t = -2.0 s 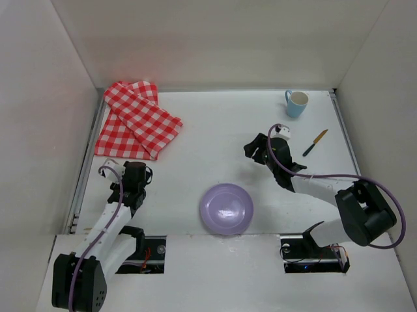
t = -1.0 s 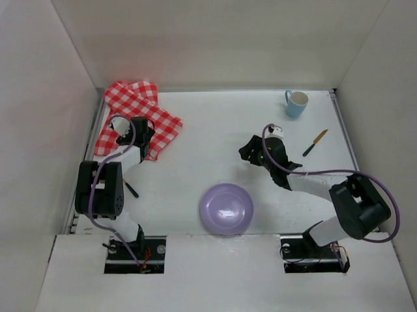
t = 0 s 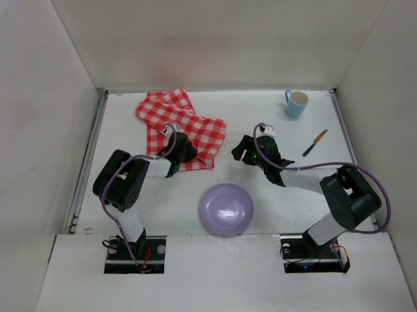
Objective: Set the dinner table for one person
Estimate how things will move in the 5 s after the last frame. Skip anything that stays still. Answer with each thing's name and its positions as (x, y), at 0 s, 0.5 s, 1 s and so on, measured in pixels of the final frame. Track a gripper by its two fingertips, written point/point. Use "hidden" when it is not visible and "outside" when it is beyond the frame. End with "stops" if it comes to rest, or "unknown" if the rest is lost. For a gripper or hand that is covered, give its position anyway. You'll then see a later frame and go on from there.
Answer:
red checkered cloth: (180, 131) (188, 134) (188, 134) (190, 131) (205, 121) (214, 133) (217, 136) (218, 138) (218, 138) (216, 140) (218, 145)
robot's left gripper: (194, 151)/(196, 150) (181, 154)/(189, 150) (151, 175)/(160, 165) (156, 169)/(158, 166) (158, 168)/(159, 166) (157, 169)/(159, 167) (157, 176)/(159, 174) (154, 184)/(162, 175) (158, 173)/(162, 169) (159, 177)/(160, 175) (158, 190)/(160, 188)
robot's right gripper: (232, 151)/(245, 154) (228, 146)/(239, 150) (228, 139)/(235, 143) (228, 136)/(228, 136) (265, 123)/(265, 123) (271, 160)/(271, 160) (276, 167)/(276, 167) (276, 172)/(276, 172) (275, 173)/(275, 173) (277, 170)/(277, 170) (276, 176)/(280, 180)

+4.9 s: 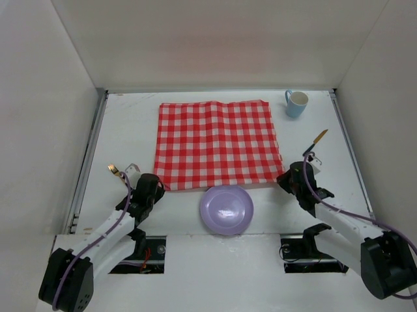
purple plate: (226, 209) (226, 209) (222, 209) (200, 224) (210, 147) (213, 142) stops
robot's left gripper: (158, 189)/(160, 187) (156, 187)/(162, 182) (169, 175)/(176, 171) (171, 156)/(179, 151) (161, 156)/(168, 150) (166, 159)/(173, 154) (166, 159)/(174, 153) (171, 156)/(173, 155) (169, 154)/(175, 151) stops
robot's right gripper: (278, 177)/(279, 178) (267, 176)/(278, 181) (244, 204)/(245, 204) (222, 208)/(222, 208) (231, 147)/(231, 147) (234, 143)/(234, 143) (232, 144)/(239, 147) (272, 105)/(272, 105) (305, 96)/(313, 102) (302, 104)/(309, 108) (306, 108)/(306, 108)

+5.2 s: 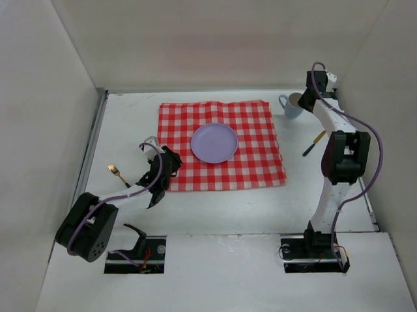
light blue mug: (294, 105) (257, 103) (255, 110) stops
gold knife with dark handle: (315, 142) (315, 142) hidden hidden (315, 142) (315, 142) (315, 142) (312, 135) (291, 132) (257, 149) (255, 154)
robot's right gripper: (305, 106)/(305, 106) (268, 100)/(268, 100) (266, 108)/(267, 108) (263, 100)/(271, 102) (306, 112)/(307, 113) (311, 143)/(315, 147) (307, 149)/(310, 152) (306, 151)/(307, 152) (281, 138)/(282, 139) (257, 162)/(258, 163) (256, 166)/(257, 166)

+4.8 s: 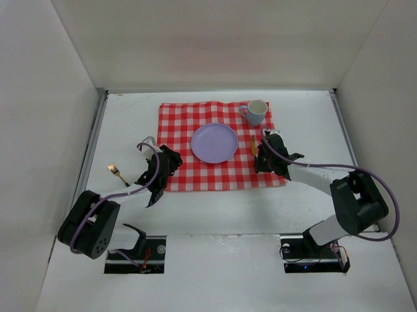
gold fork with dark handle: (124, 181) (124, 181) (124, 181) (124, 181) (124, 181) (124, 181) (124, 181) (123, 180) (122, 178) hidden (177, 151)
robot's left gripper: (171, 158)/(178, 153) (171, 158)/(178, 153) (171, 158)/(178, 153) (171, 158)/(178, 153) (166, 158)/(173, 153) (135, 173)/(140, 168) (128, 188)/(133, 182) (127, 192)/(132, 187) (126, 183)/(128, 180) (161, 153)/(164, 151) (176, 160)/(179, 160)
robot's right gripper: (256, 165)/(257, 166) (257, 166)/(258, 166) (259, 166)/(260, 166) (256, 167)/(262, 167) (256, 145)/(257, 145) (245, 151)/(245, 151) (242, 154)/(243, 154) (242, 154)/(243, 154) (240, 153)/(245, 154) stops

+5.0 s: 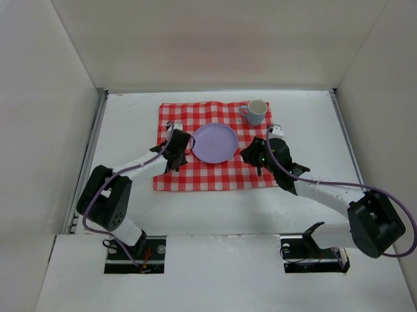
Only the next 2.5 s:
robot's left gripper: (176, 160)/(179, 159) (175, 161)/(179, 161) (174, 164)/(178, 164) (169, 154)/(182, 153) (131, 162)/(142, 152) (124, 182)/(132, 168)
robot's right gripper: (241, 152)/(247, 153) (241, 153)/(247, 154) (241, 153)/(247, 154) (243, 152)/(250, 153) (286, 142)/(294, 149) (299, 144)/(305, 152)

